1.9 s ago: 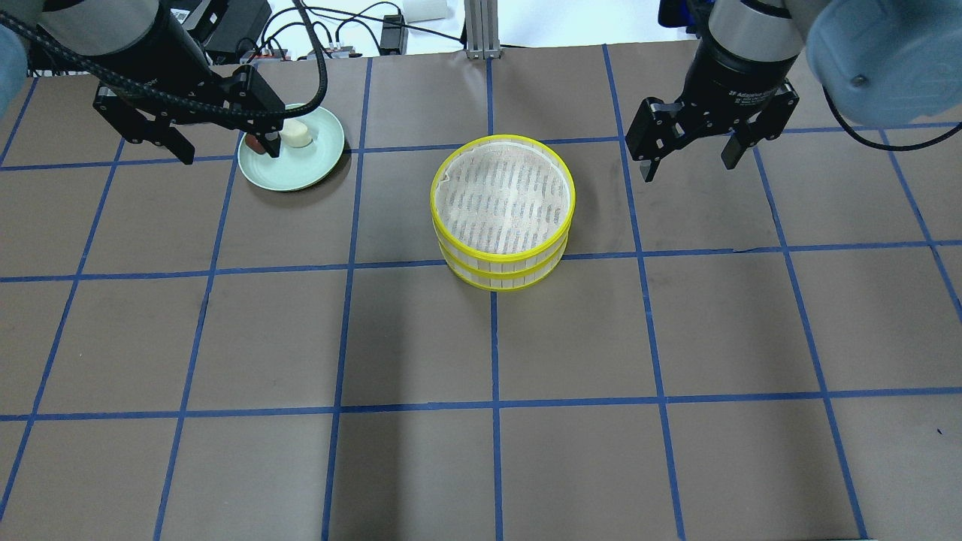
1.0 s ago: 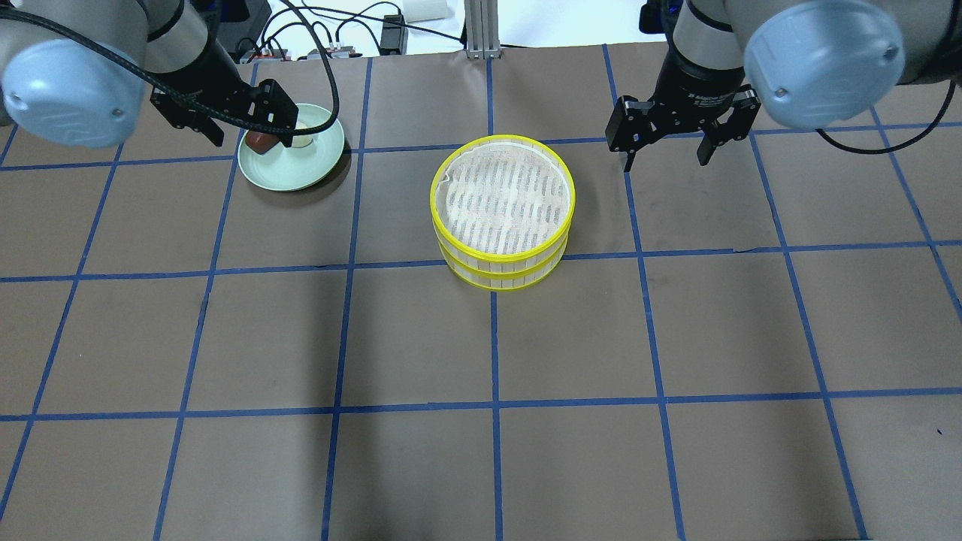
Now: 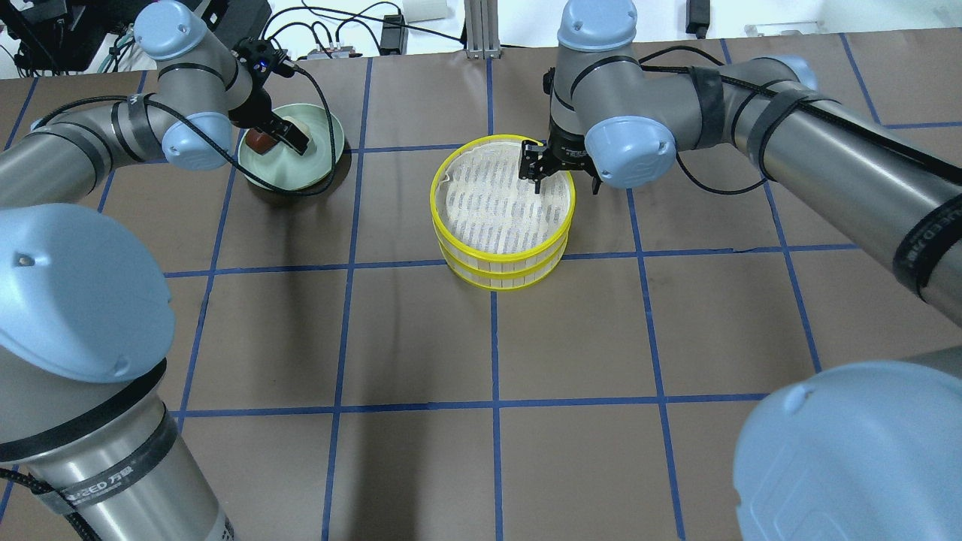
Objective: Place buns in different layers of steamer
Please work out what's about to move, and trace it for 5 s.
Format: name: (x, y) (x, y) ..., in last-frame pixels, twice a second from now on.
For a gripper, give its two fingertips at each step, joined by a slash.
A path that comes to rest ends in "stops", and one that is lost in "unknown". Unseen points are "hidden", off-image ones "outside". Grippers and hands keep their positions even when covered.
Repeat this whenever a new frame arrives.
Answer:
yellow-rimmed steamer tier with cloth liner: (502, 204) (503, 204) (531, 180) (625, 175) (672, 180) (682, 186) (682, 186) (682, 186) (681, 183) (643, 177) (566, 165)
white bun: hidden hidden hidden hidden (293, 126) hidden (489, 158) (505, 173) (544, 202) (556, 210) hidden
robot's left gripper: (267, 131)/(304, 151) (277, 123)/(311, 146) (287, 126)/(318, 147) (297, 132)/(310, 140) (297, 120)/(306, 124) (379, 111)/(385, 111) (467, 146)/(474, 145) (501, 178)/(514, 175) (483, 184)/(533, 173) (389, 141)/(441, 140) (260, 112)/(308, 124)
robot's right gripper: (539, 188)/(592, 189) (553, 193)/(579, 193) (598, 176)/(604, 176) (696, 163)/(702, 163) (744, 165)/(749, 164) (748, 167)/(753, 167) (749, 168)/(754, 167) (750, 168)/(756, 167) (750, 166)/(756, 165) (719, 162)/(725, 162) (636, 158)/(641, 158)

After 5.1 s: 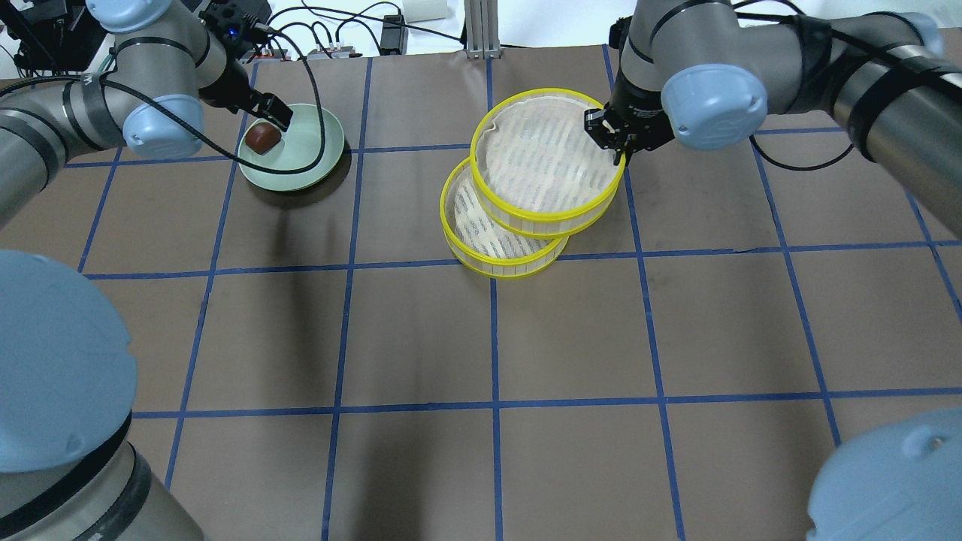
yellow-rimmed steamer tier with cloth liner: (547, 162) (512, 178) (506, 184) (506, 187) stops
brown bun: (262, 138) (262, 138) (262, 138) (262, 138) (262, 138) (265, 132) (275, 116) (314, 109) (391, 114) (509, 172) (503, 182)
robot's left gripper: (242, 112)/(288, 128) (228, 124)/(266, 148) (247, 121)/(283, 145) (258, 128)/(292, 150) (263, 135)/(286, 150) (264, 132)/(272, 137) (265, 117)/(271, 119) (317, 102)/(323, 102) (432, 116)/(438, 114) (504, 168)/(512, 165) (496, 180)/(535, 162)
robot's right gripper: (618, 160)/(624, 160) (580, 180)/(585, 180) (572, 187)/(577, 188) (574, 189)/(579, 189) (575, 195)/(580, 195) (570, 195)/(583, 197) (571, 160)/(625, 158) (637, 132)/(711, 131) (639, 158)/(718, 156) (640, 166)/(717, 165) (640, 170)/(717, 169)

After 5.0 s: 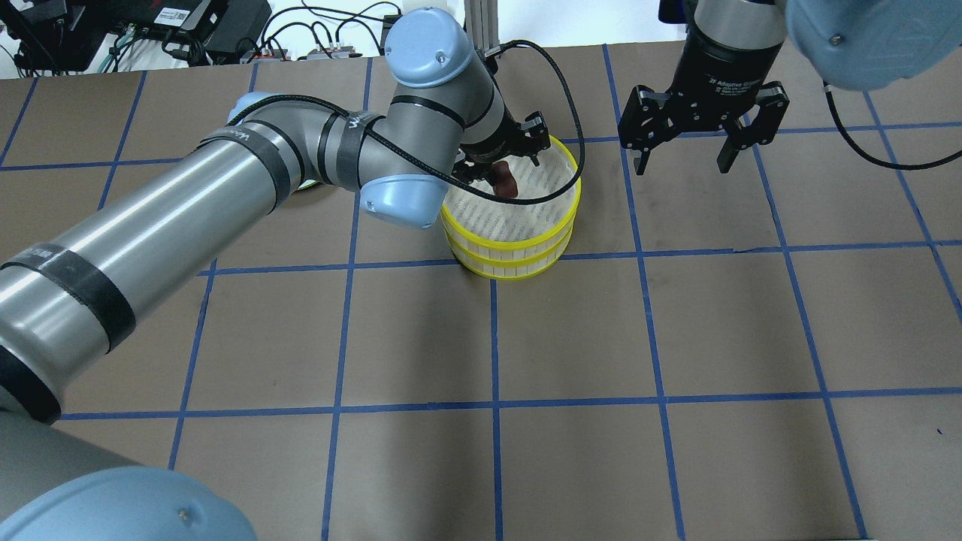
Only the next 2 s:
robot's left gripper: (496, 181)/(535, 162) (481, 167)/(534, 144) (392, 143)/(448, 131) (266, 125)/(332, 121) (220, 149)/(297, 146)

